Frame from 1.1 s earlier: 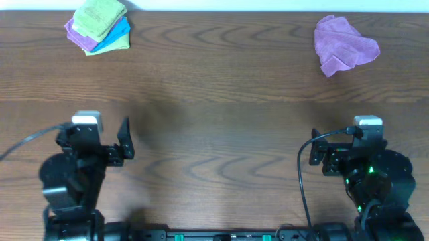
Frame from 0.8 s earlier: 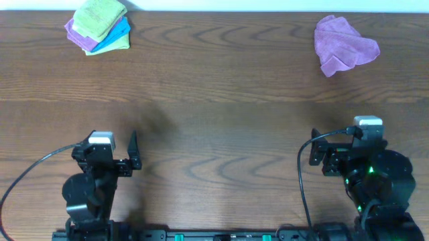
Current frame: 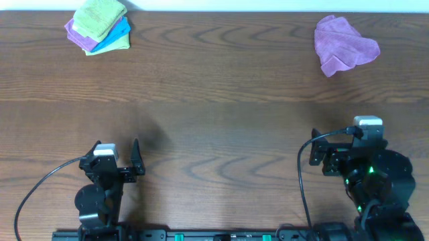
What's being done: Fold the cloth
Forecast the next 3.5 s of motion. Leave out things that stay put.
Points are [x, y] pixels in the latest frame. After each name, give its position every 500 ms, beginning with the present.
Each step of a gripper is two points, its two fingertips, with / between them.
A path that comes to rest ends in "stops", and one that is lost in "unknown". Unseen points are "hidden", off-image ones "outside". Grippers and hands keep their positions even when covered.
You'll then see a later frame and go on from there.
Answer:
robot's left gripper: [102, 142]/[136, 141] [94, 144]/[129, 140] stops
robot's right gripper: [313, 130]/[354, 130] [313, 130]/[354, 130] [313, 130]/[354, 130] [319, 140]/[362, 140] [304, 156]/[343, 150] [294, 161]/[329, 153] stops

